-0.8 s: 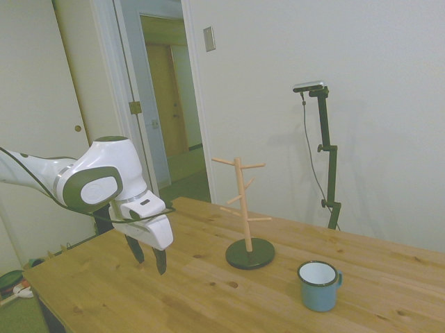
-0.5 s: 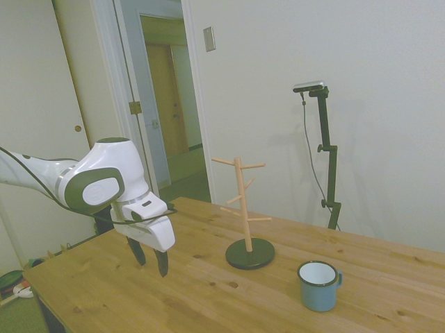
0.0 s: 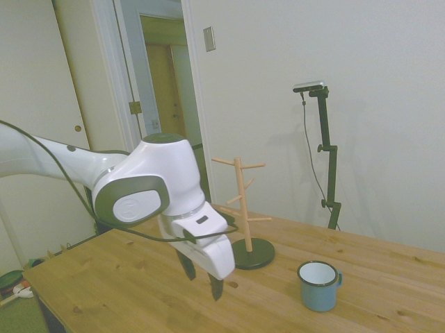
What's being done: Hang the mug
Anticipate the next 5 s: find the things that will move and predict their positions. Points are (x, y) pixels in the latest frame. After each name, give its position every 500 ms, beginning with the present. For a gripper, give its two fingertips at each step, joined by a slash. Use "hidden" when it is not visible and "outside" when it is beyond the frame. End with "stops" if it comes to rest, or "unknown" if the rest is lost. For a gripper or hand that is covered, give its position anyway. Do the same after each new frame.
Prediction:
blue enamel mug: (319, 286) (319, 286) (319, 286) (319, 286) (319, 286) (319, 286) (318, 286) (316, 285) (315, 285) (312, 284) (303, 277)
gripper: (215, 295)/(192, 277) (276, 307)/(248, 284) (329, 317)/(294, 288) (351, 299)/(314, 274) (360, 293)/(323, 269) (353, 295)/(320, 271) (347, 299)/(316, 274) (339, 300)/(311, 276) (334, 305)/(306, 282) (324, 305)/(306, 288) (313, 303)/(307, 297)

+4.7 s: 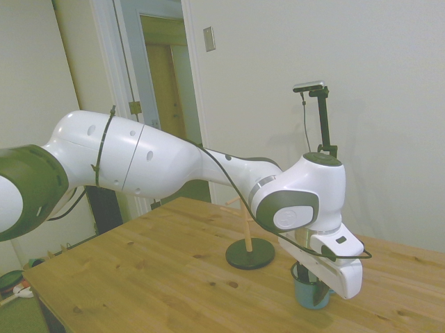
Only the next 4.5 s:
blue enamel mug: (311, 284) (298, 273) (284, 262) (272, 245) (272, 230) (266, 223) (258, 223) (248, 223) (243, 225) (241, 227)
gripper: (319, 303)/(307, 292) (311, 302)/(308, 299) (298, 284)/(298, 284) (287, 253)/(287, 253) (290, 236)/(290, 236) (280, 230)/(280, 230) (272, 228)/(272, 228) (261, 228)/(261, 228) (256, 231)/(256, 231) (255, 233)/(255, 233)

